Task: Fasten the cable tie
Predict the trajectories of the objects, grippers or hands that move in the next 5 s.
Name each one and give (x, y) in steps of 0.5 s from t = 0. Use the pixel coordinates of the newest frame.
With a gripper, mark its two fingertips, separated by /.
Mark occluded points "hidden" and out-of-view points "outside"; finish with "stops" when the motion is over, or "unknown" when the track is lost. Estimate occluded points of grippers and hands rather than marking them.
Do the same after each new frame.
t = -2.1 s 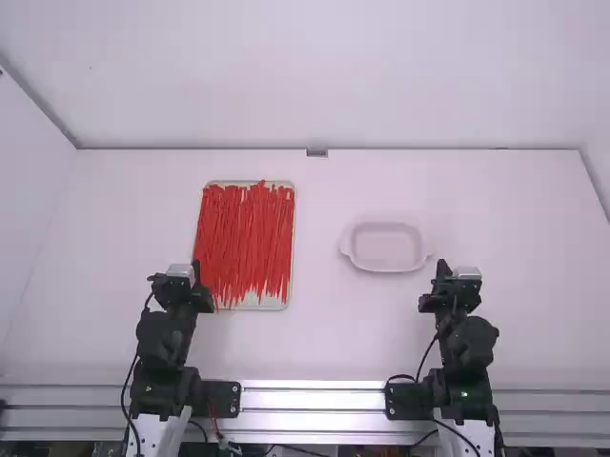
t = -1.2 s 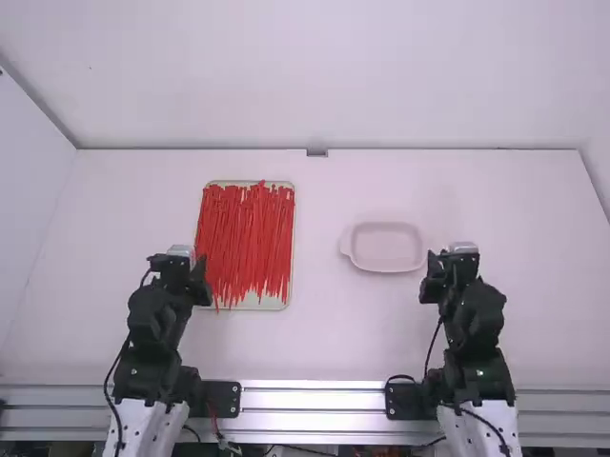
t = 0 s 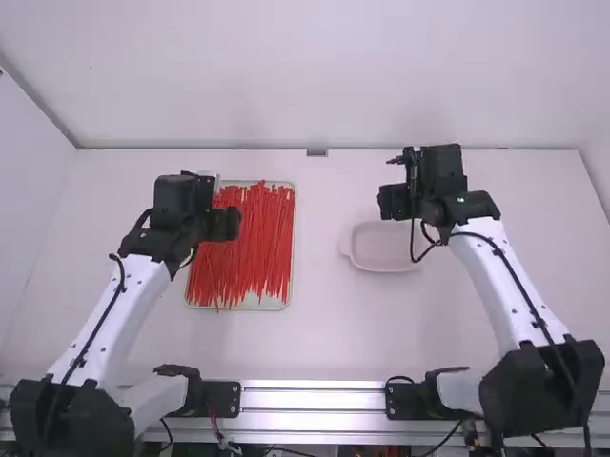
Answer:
robot's left gripper: (205, 213)/(241, 216) (205, 212)/(244, 214) (184, 209)/(224, 204) (185, 193)/(225, 188) (199, 172)/(236, 169) (214, 183)/(248, 181) (234, 188)/(260, 188) (237, 190)/(253, 190) (239, 199)/(253, 198) (245, 203)/(257, 203) (244, 202)/(253, 202)
robot's right gripper: (380, 197)/(416, 191) (364, 205)/(403, 199) (359, 212)/(401, 204) (355, 213)/(395, 207) (342, 217)/(380, 210) stops

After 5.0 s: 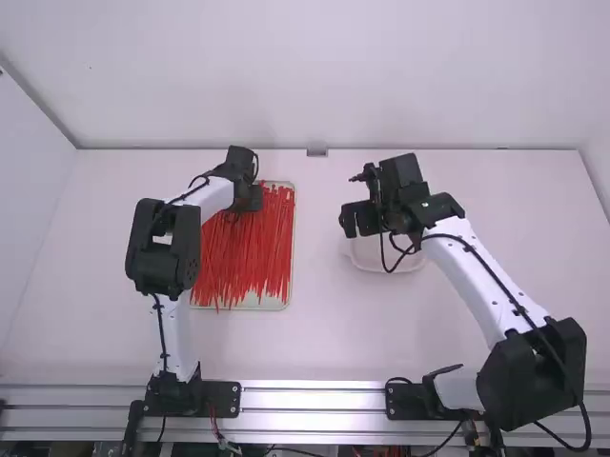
red cable tie: (232, 242) (232, 242) (232, 242) (232, 242) (232, 242) (232, 241) (231, 227) (224, 189) (211, 196) (235, 219) (264, 221)
robot's left gripper: (244, 202)/(253, 202) (245, 202)/(252, 202) (245, 205)/(252, 205) (247, 205)/(250, 204) (247, 206)/(249, 206) (249, 200)/(250, 200) (238, 177)/(239, 177) (212, 115)/(213, 115) (186, 128)/(188, 127) (216, 166)/(217, 166) (246, 165)/(247, 165)
robot's right gripper: (342, 219)/(379, 210) (342, 220)/(379, 211) (342, 220)/(379, 211) (342, 220)/(379, 211) (342, 220)/(379, 211) (342, 220)/(379, 211) (342, 220)/(379, 211) (341, 217)/(378, 208) (317, 205)/(347, 187) (283, 214)/(300, 184) (255, 224)/(271, 190)

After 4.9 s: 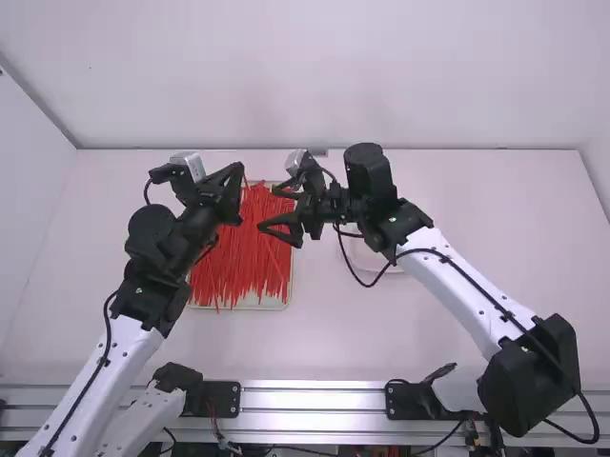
red cable tie: (262, 222) (271, 218) (280, 212) (318, 185) (332, 181) (318, 186) (308, 187) (302, 187) (304, 185) (300, 186) (299, 186)
robot's left gripper: (240, 165)/(241, 165) (250, 160)/(251, 160) (247, 156)/(258, 160) (245, 156)/(276, 170) (280, 127)/(311, 164) (286, 120)/(297, 170) (298, 139)/(298, 169) (304, 146)/(304, 166) (303, 148)/(303, 160) (303, 151)/(303, 152) (302, 150)/(302, 150)
robot's right gripper: (259, 224)/(273, 190) (255, 215)/(264, 196) (267, 200)/(267, 200) (307, 173)/(307, 173) (320, 174)/(320, 174) (304, 181)/(304, 181) (297, 179)/(297, 179) (291, 179)/(291, 179) (293, 177)/(293, 177) (288, 181)/(288, 181) (288, 196)/(288, 176)

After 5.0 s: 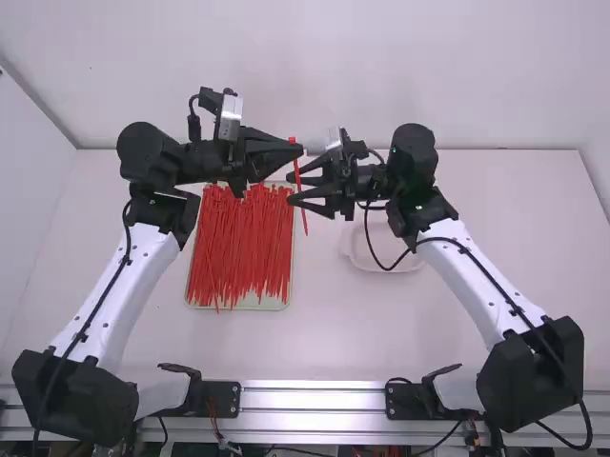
red cable tie: (299, 186) (293, 164) (293, 160) (319, 116) (378, 72) (432, 62) (425, 71) (366, 65) (285, 97) (273, 111) (273, 111)
robot's left gripper: (302, 150)/(302, 150) (293, 127)/(293, 127) (291, 113)/(292, 120) (275, 98)/(282, 137) (270, 94)/(285, 136) (259, 88)/(283, 122) (258, 86)/(284, 118) (248, 69)/(276, 94) (232, 67)/(263, 73) (228, 68)/(249, 62) (238, 63)/(238, 63)
robot's right gripper: (288, 196)/(288, 176) (292, 218)/(292, 197) (292, 210)/(292, 210) (306, 177)/(306, 177) (345, 128)/(345, 128) (406, 109)/(406, 109) (432, 122)/(432, 122) (378, 118)/(378, 118) (326, 140)/(326, 140) (317, 150)/(317, 150) (319, 150)/(319, 150)

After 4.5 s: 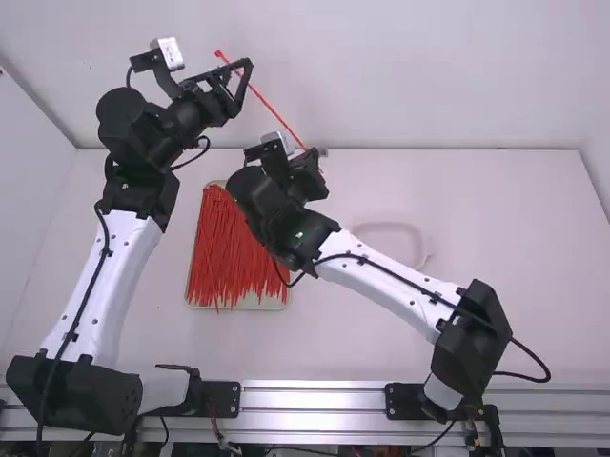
red cable tie: (273, 111) (273, 111) (273, 111) (271, 110) (269, 110) (260, 119) (262, 138) (265, 151) (269, 159) (274, 167) (274, 165)
robot's left gripper: (228, 68)/(249, 62) (238, 63)/(238, 63) (238, 62)/(238, 62) (237, 61)/(238, 61) (238, 61)/(238, 61) (236, 70)/(236, 70) (248, 90)/(248, 90) (268, 119)/(268, 119) (285, 139)/(285, 139) (283, 135)/(283, 137) (283, 129)/(283, 131)
robot's right gripper: (317, 150)/(317, 150) (319, 150)/(319, 150) (316, 151)/(316, 151) (312, 153)/(312, 153) (312, 153)/(312, 153) (270, 179)/(307, 158) (289, 163)/(335, 130) (299, 188)/(308, 139) (274, 202)/(268, 165) (269, 176)/(269, 176) (268, 175)/(268, 175)

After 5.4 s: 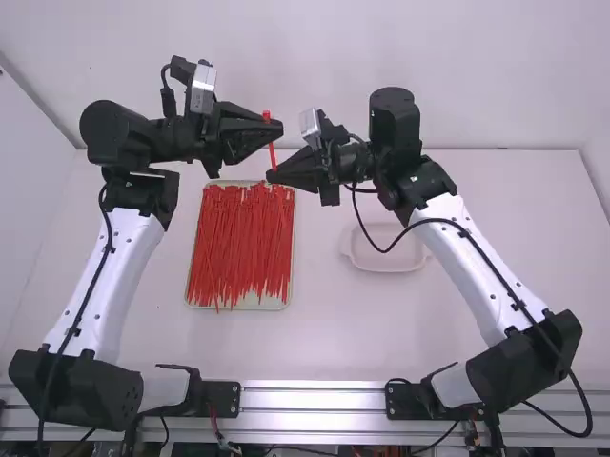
red cable tie: (274, 165) (274, 164) (274, 164) (271, 159) (270, 154) (276, 161) (273, 182) (279, 197) stops
robot's left gripper: (283, 127)/(283, 130) (281, 128)/(281, 128) (281, 128)/(281, 128) (275, 122)/(275, 122) (272, 106)/(272, 106) (276, 116)/(276, 116) (274, 141)/(274, 141) (281, 150)/(281, 150) stops
robot's right gripper: (268, 175)/(268, 175) (268, 175)/(268, 175) (268, 175)/(268, 175) (277, 192)/(276, 146) (319, 187)/(326, 141) (321, 190)/(329, 142) (305, 220)/(294, 172) (305, 228)/(296, 189) (294, 233)/(286, 197) (282, 237)/(274, 209) (280, 231)/(276, 216)

